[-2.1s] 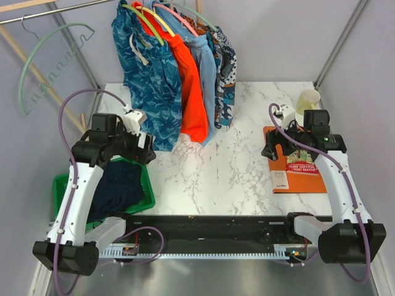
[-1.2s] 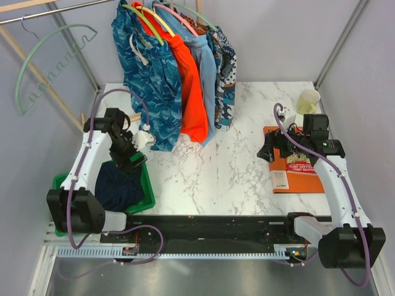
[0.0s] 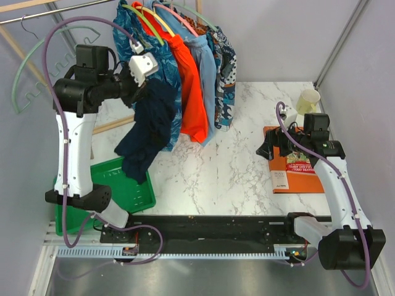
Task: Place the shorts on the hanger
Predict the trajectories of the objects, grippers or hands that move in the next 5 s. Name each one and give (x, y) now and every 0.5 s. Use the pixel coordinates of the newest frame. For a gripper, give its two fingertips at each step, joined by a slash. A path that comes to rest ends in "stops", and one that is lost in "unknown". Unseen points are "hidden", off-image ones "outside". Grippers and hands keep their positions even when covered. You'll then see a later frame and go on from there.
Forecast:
navy shorts: (148, 128) (190, 144) (199, 174) (210, 178) (210, 177) (210, 173) (210, 169) (214, 162) (214, 174) (215, 175) (219, 158)
robot's left gripper: (149, 93)/(149, 93) (188, 107)/(188, 107) (208, 157)/(210, 161) (204, 145)/(209, 155) (213, 174)/(207, 188) (225, 159)/(221, 173) (214, 156)/(214, 156) (183, 178)/(181, 187) (198, 167)/(196, 183) (210, 177)/(209, 187) (205, 144)/(205, 144)
robot's right gripper: (257, 151)/(272, 144) (256, 151)/(272, 144) (255, 149)/(269, 143) (253, 154)/(263, 152) (248, 164)/(257, 165) (242, 172)/(250, 171) (245, 166)/(245, 166) (253, 133)/(253, 133) (250, 155)/(250, 155) (250, 156)/(250, 156) (257, 135)/(257, 135)

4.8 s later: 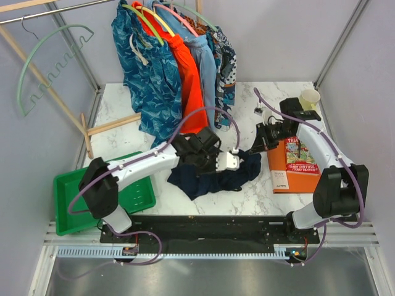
navy shorts: (215, 173) (227, 126) (227, 121) (222, 154) (218, 177) (218, 177) (220, 174) (223, 165) (223, 170) stops
robot's left gripper: (211, 173)/(211, 173) (193, 94)/(193, 94) (172, 103)/(172, 103) (185, 150)/(185, 150) (176, 163)/(176, 163) (177, 163)/(177, 163) (178, 158)/(178, 158) (179, 162)/(179, 162) (175, 181)/(177, 190) (155, 114)/(168, 133) (47, 76)/(76, 71)
robot's right gripper: (251, 152)/(251, 152) (275, 80)/(275, 80) (283, 83)/(283, 83) (227, 133)/(227, 133) (223, 141)/(229, 137) (208, 150)/(217, 144) (224, 136)/(224, 136) (244, 144)/(244, 144) (238, 176)/(240, 174) (236, 164)/(249, 151) (240, 148)/(255, 137)

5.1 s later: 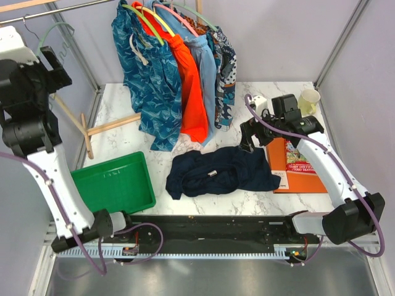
pale green hanger: (51, 63) (52, 63) (53, 62) (49, 60) (46, 58) (66, 89) (93, 114) (103, 124) (106, 126) (110, 126) (126, 113)
robot's left gripper: (30, 72)/(59, 63) (47, 86)/(65, 81) (60, 75)/(66, 74) (64, 74)/(65, 73) (62, 69)/(63, 69) (82, 102)/(83, 101) (112, 135)/(113, 135) (118, 140)/(119, 140) (122, 143)/(123, 143) (125, 145)/(126, 145) (118, 141)/(137, 147)
robot's right gripper: (240, 147)/(255, 136) (241, 144)/(256, 135) (241, 144)/(256, 135) (241, 144)/(256, 134) (241, 144)/(255, 135) (240, 142)/(255, 132) (219, 104)/(232, 99) (106, 125)/(119, 112) (97, 128)/(111, 119) (96, 131)/(104, 127) (115, 125)/(115, 125)

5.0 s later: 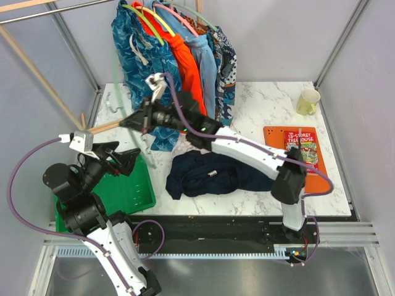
pale green hanger: (127, 112) (187, 126) (210, 165) (220, 174) (220, 176) (216, 165) (222, 166) (221, 164) (227, 164) (239, 169) (246, 175)
robot's left gripper: (118, 141)/(138, 147) (120, 135)/(139, 149) (157, 114)/(166, 137) (188, 152)/(183, 175) (189, 170)/(189, 170) (189, 170)/(189, 171) (195, 175)/(195, 176) (195, 171)/(195, 172) (191, 155)/(192, 172) (162, 145)/(174, 159) (175, 177)/(181, 189)
robot's right gripper: (121, 123)/(121, 123) (184, 154)/(184, 154) (217, 178)/(217, 178) (222, 189)/(222, 189) (225, 190)/(225, 185) (235, 175)/(239, 148) (226, 163)/(227, 136) (227, 170)/(226, 146) (219, 161)/(219, 159) (235, 168)/(235, 165) (240, 175)/(240, 173)

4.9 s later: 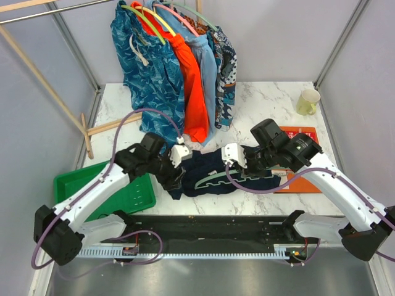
pale green hanger: (248, 175) (241, 174) (233, 170) (227, 168) (227, 170) (227, 170) (223, 173) (222, 179) (222, 182) (225, 178) (221, 171)
robot's left gripper: (174, 174)/(181, 186) (180, 182)/(181, 183) (186, 178)/(186, 178) (199, 165)/(199, 165) (187, 150)/(192, 165) (191, 163)/(190, 180) (194, 175)/(194, 177) (192, 178)/(192, 181) (192, 180)/(192, 183) (194, 179)/(194, 182) (191, 174)/(191, 176)
robot's right gripper: (241, 175)/(241, 173) (235, 172)/(234, 170) (228, 172)/(228, 170) (221, 169)/(221, 167) (218, 171)/(217, 169) (216, 170)/(216, 168) (220, 172)/(222, 154) (238, 164)/(244, 148) (239, 169)/(246, 162) (238, 177)/(244, 171) (249, 172)/(249, 172)

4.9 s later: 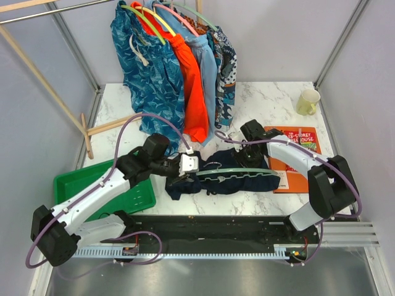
pale green hanger: (225, 174) (211, 164) (211, 160) (213, 162) (213, 161) (212, 160) (212, 162) (215, 164) (219, 162) (218, 161) (214, 148)
robot's left gripper: (194, 176)/(194, 179) (180, 169)/(180, 171) (185, 162)/(185, 165) (191, 164)/(191, 167) (192, 161)/(192, 164) (193, 162)/(194, 164) (189, 162)/(190, 165) (184, 156)/(185, 162) (179, 154)/(181, 163) (178, 159)/(178, 159) (168, 148)/(170, 153)
robot's right gripper: (242, 174)/(245, 172) (265, 167)/(265, 167) (265, 152)/(265, 152) (260, 145)/(260, 144) (249, 141)/(256, 128) (221, 159)/(222, 145) (222, 158)/(222, 157) (222, 158)/(222, 157) (230, 158)/(230, 157) (232, 158)/(232, 157) (231, 153)/(231, 152)

